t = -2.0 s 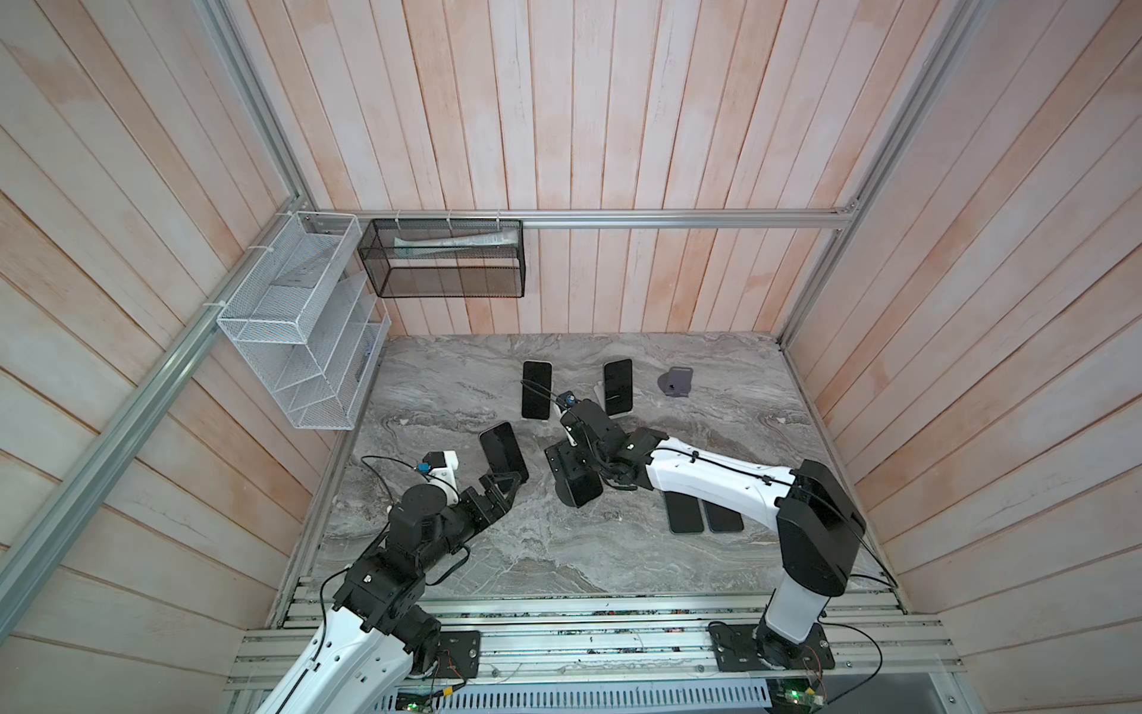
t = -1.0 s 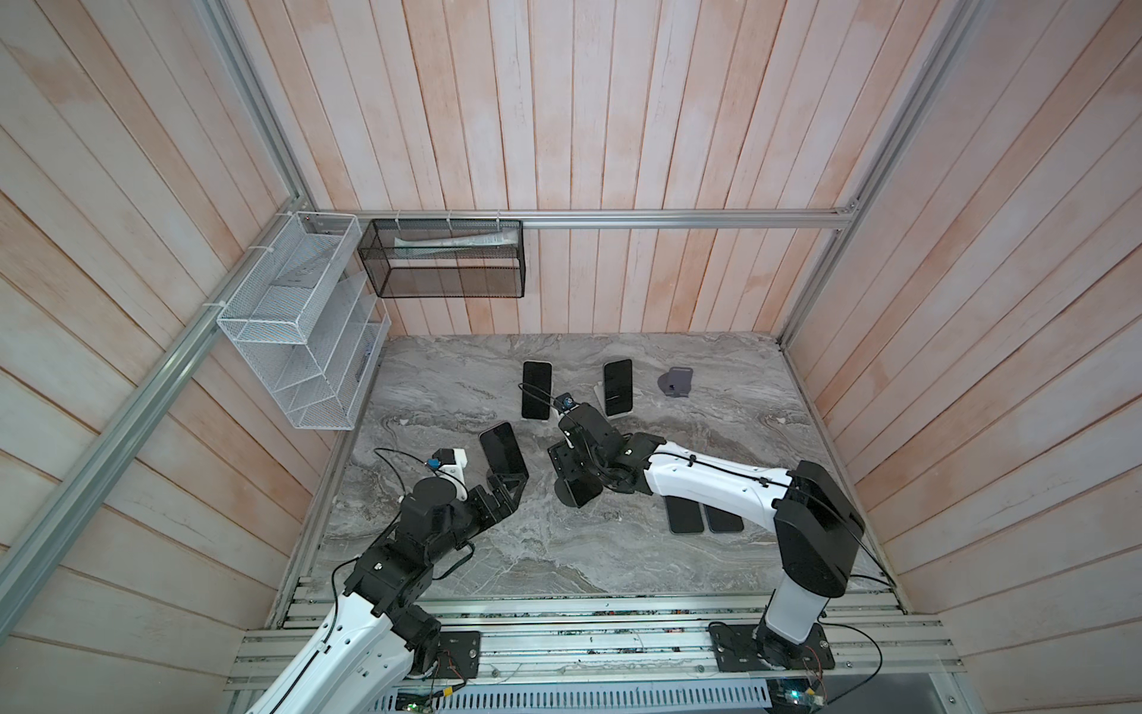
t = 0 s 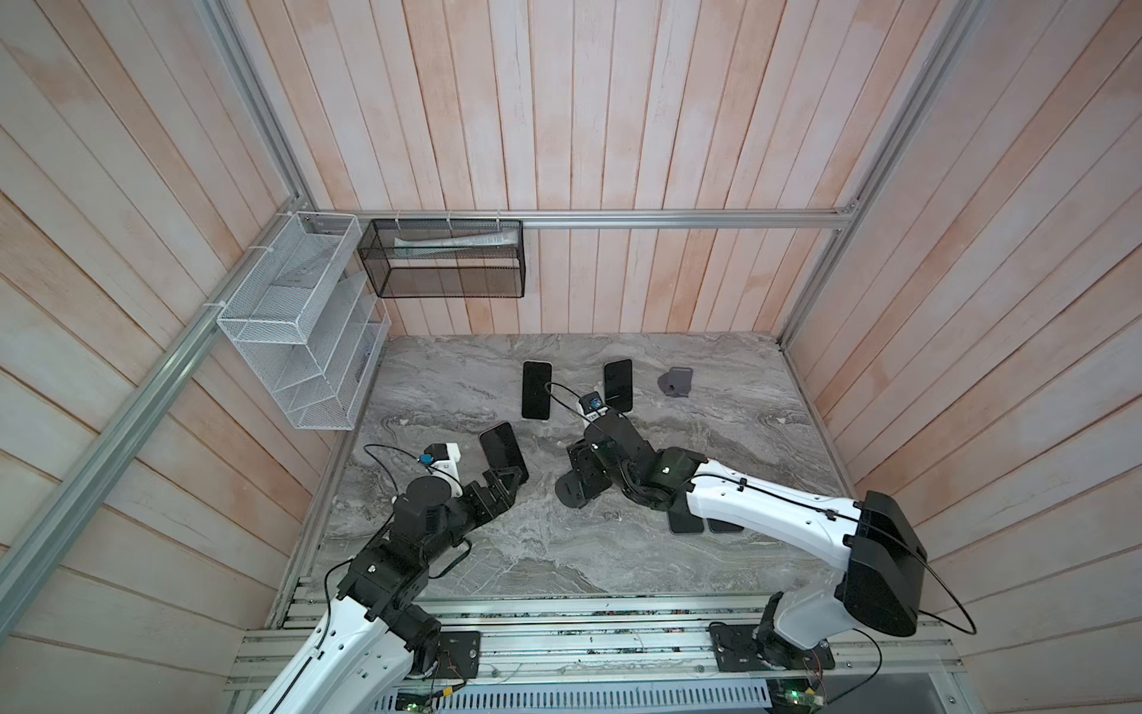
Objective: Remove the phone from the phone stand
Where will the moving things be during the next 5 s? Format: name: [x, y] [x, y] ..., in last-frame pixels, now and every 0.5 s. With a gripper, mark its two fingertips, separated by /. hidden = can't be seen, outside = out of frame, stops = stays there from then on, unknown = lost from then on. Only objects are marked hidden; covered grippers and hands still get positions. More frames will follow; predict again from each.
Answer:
black phone: [591, 468] [615, 473] [635, 496] [642, 508] [642, 516] [642, 527] [642, 522] stops
dark grey phone stand: hidden hidden [614, 450] [614, 450] [614, 450] [614, 450] [614, 450] [614, 450] [614, 450] [614, 450] [647, 435]
robot's right gripper: [569, 448]/[601, 435] [599, 449]/[635, 442] [625, 474]/[661, 472] [627, 481]/[662, 481] [626, 487]/[660, 488] [622, 500]/[654, 499] [621, 493]/[654, 493] [618, 491]/[655, 488] [618, 437]/[659, 427] [602, 452]/[636, 437] [606, 446]/[627, 436]

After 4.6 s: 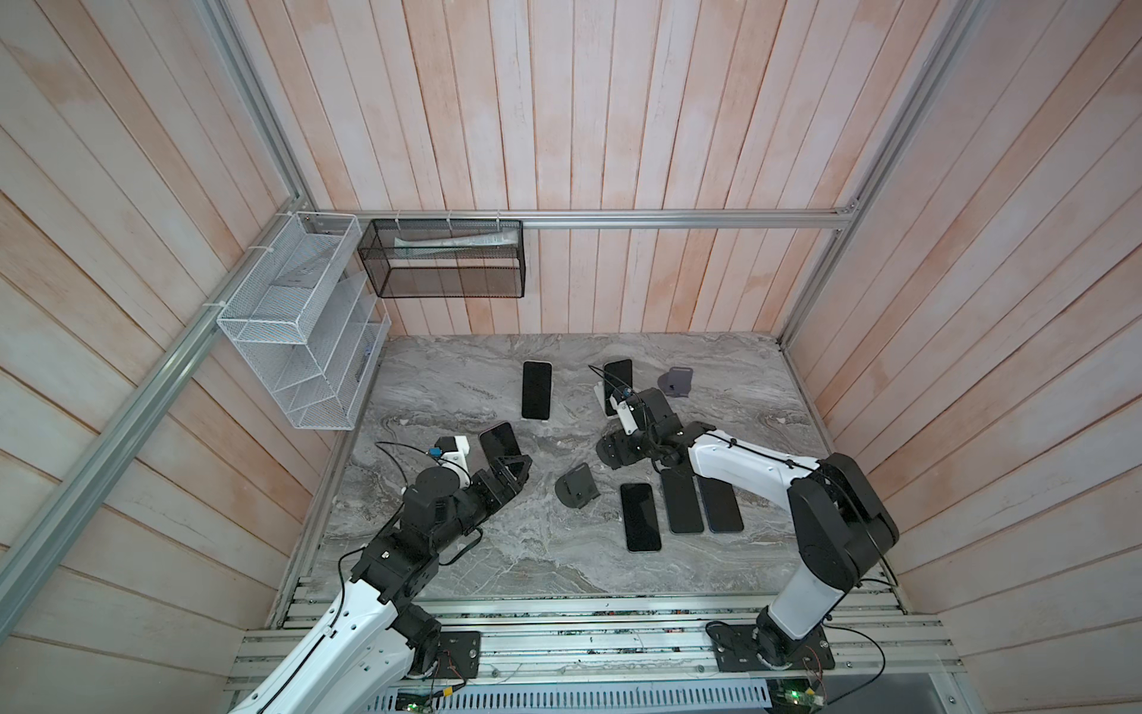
dark grey phone stand: [614, 450] [655, 431] [696, 413] [721, 402] hidden hidden hidden [721, 405] stops
dark grey phone stand: [576, 486] [576, 486] [576, 486] [576, 486] [576, 486] [576, 486] [576, 486] [580, 479] [591, 462] [735, 425] [750, 425]
robot's left gripper: [505, 482]/[530, 460] [504, 482]/[530, 461] [501, 483]/[526, 462] [503, 487]/[528, 467] [501, 497]/[525, 477] [485, 500]/[512, 478] [472, 511]/[499, 483] [474, 511]/[502, 483] [478, 510]/[505, 484] [480, 502]/[509, 480] [473, 503]/[501, 484]
robot's right gripper: [604, 447]/[635, 434] [607, 445]/[627, 436] [657, 411]/[681, 407] [715, 389]/[739, 393] [707, 387]/[747, 394] [601, 418]/[644, 405] [564, 497]/[598, 475] [565, 489]/[585, 476] [580, 464]/[604, 454] [735, 420]/[762, 428] [744, 425]/[768, 436]

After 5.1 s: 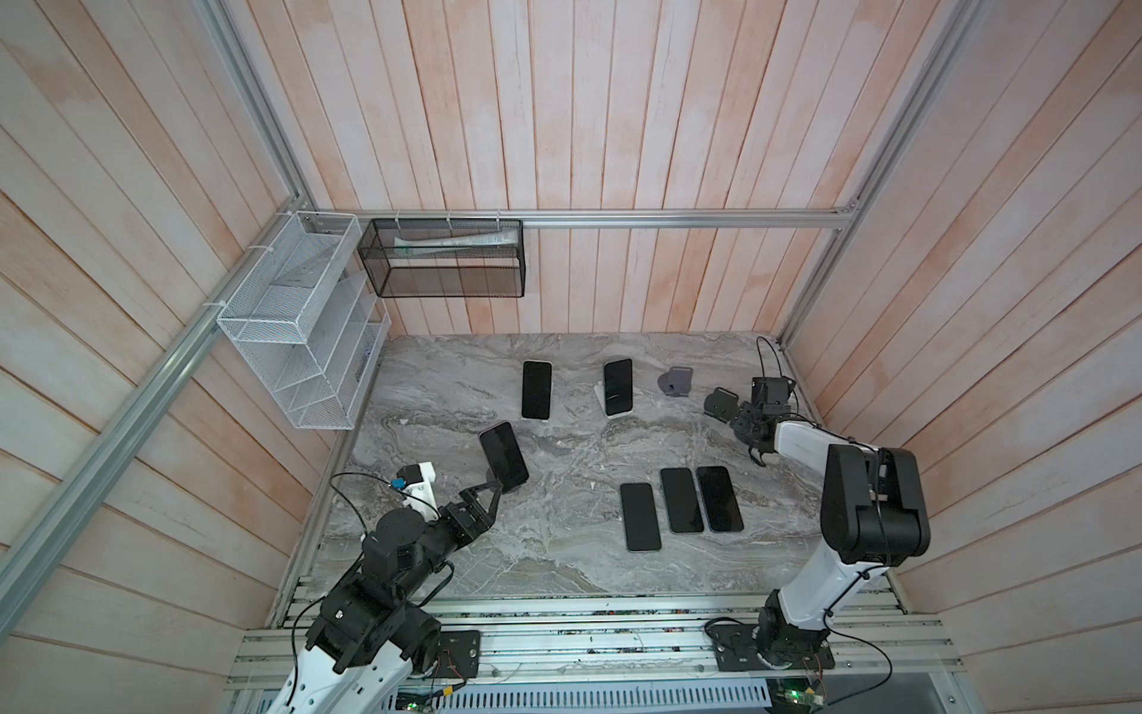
robot's left gripper: [473, 503]/[501, 485] [476, 504]/[506, 488] [471, 505]/[499, 479] [448, 516]/[478, 487] [435, 520]/[465, 486] [432, 519]/[462, 486] [429, 521]/[459, 488] [425, 518]/[455, 485] stops
robot's right gripper: [744, 419]/[772, 433] [729, 384]/[767, 401] [630, 378]/[666, 381] [529, 416]/[566, 403] [478, 434]/[516, 414] [468, 433]/[508, 413] [469, 438]/[508, 419] [470, 438]/[505, 422] [468, 439]/[503, 422] [472, 443]/[508, 426] [476, 443]/[506, 429]

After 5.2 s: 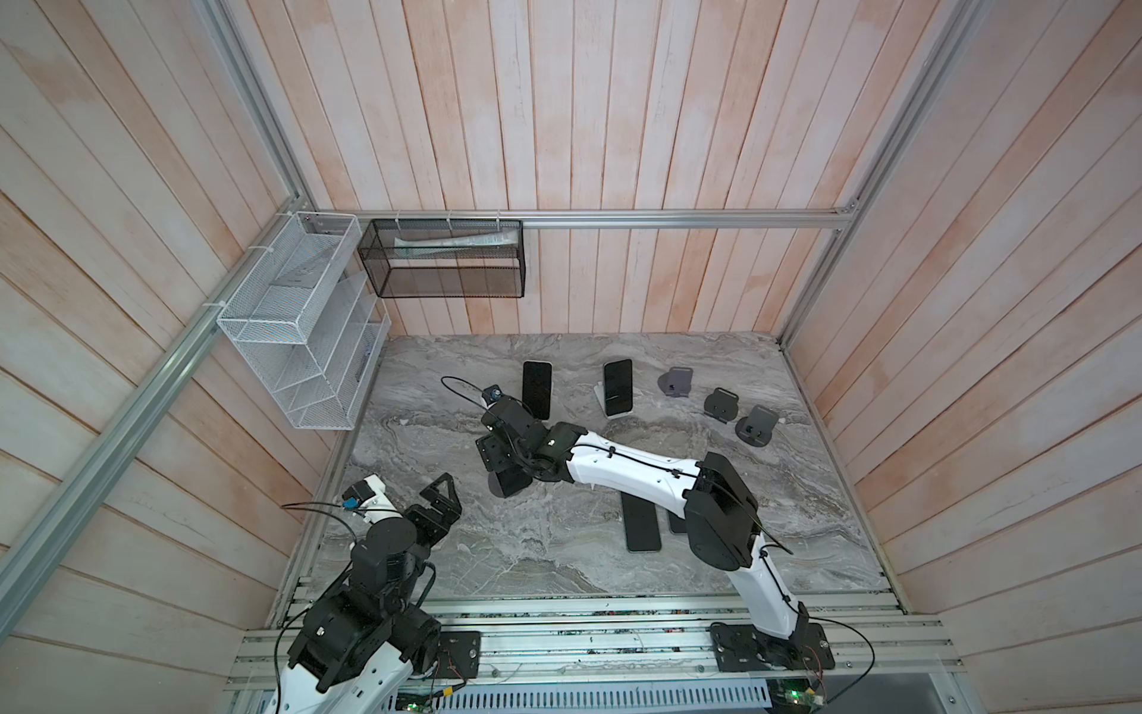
black phone: [507, 462] [510, 455] [550, 455] [589, 496] [592, 507] [596, 516] stops
robot's left gripper: [417, 506]/[450, 477] [415, 494]/[449, 467] [448, 490]/[479, 467] [475, 482]/[504, 464] [478, 493]/[503, 473] [492, 494]/[518, 474] [496, 495]/[523, 474] [496, 495]/[524, 473] [491, 497]/[519, 474] [466, 480]/[503, 454] [481, 469]/[522, 447]
robot's right gripper: [480, 446]/[510, 431] [484, 439]/[515, 424] [529, 433]/[563, 421] [567, 471]/[601, 465] [569, 485]/[602, 481] [576, 486]/[609, 485] [579, 496]/[611, 494] [577, 489]/[609, 489] [578, 490]/[612, 490] [601, 421]/[643, 414] [621, 450]/[661, 442]

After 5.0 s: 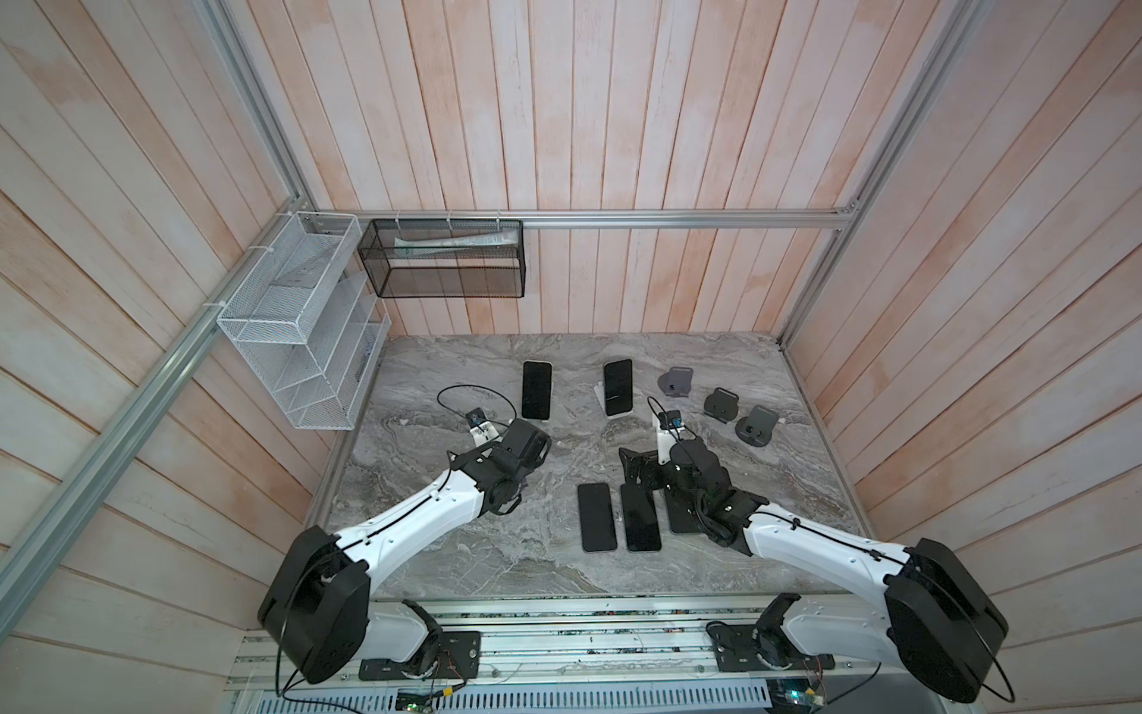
robot's left gripper: [481, 469]/[522, 447] [485, 480]/[525, 461] [490, 475]/[517, 465] [447, 426]/[471, 415] [443, 415]/[471, 407] [443, 381]/[488, 369] [474, 368]/[516, 357] [504, 337]/[547, 332] [516, 341]/[557, 343] [514, 355]/[554, 358] [519, 365]/[557, 368]
robot's right gripper: [621, 450]/[661, 442] [627, 443]/[667, 439] [628, 444]/[669, 440] [629, 443]/[670, 440] [632, 442]/[672, 440] [633, 442]/[674, 441] [637, 444]/[674, 445] stops

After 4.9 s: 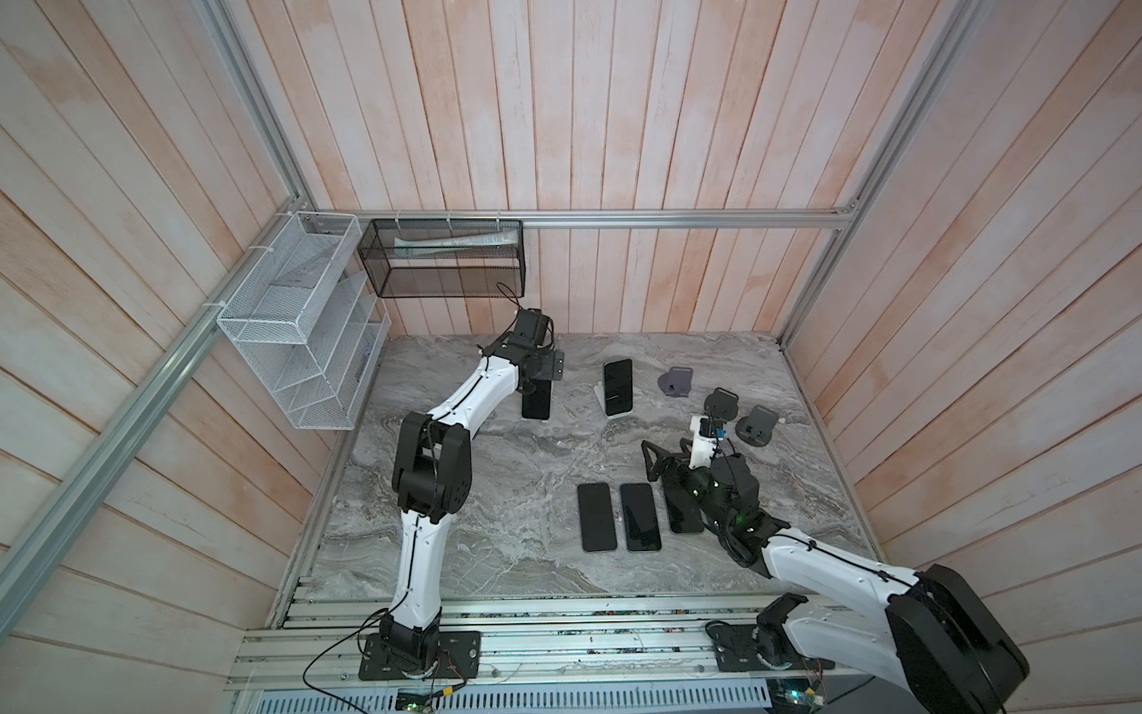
black phone: [535, 389] [535, 389] [535, 389] [530, 389] [531, 397] [538, 435] [546, 456] [550, 465] [545, 491] [547, 505] [548, 511]
robot's left gripper: [518, 361]/[557, 364] [520, 369]/[554, 371] [523, 370]/[552, 372] [518, 363]/[548, 365] [515, 373]/[548, 376] [513, 417]/[548, 419] [526, 432]/[561, 433] [532, 439]/[566, 439] [529, 467]/[562, 469] [536, 477]/[569, 480] [535, 481]/[567, 481]

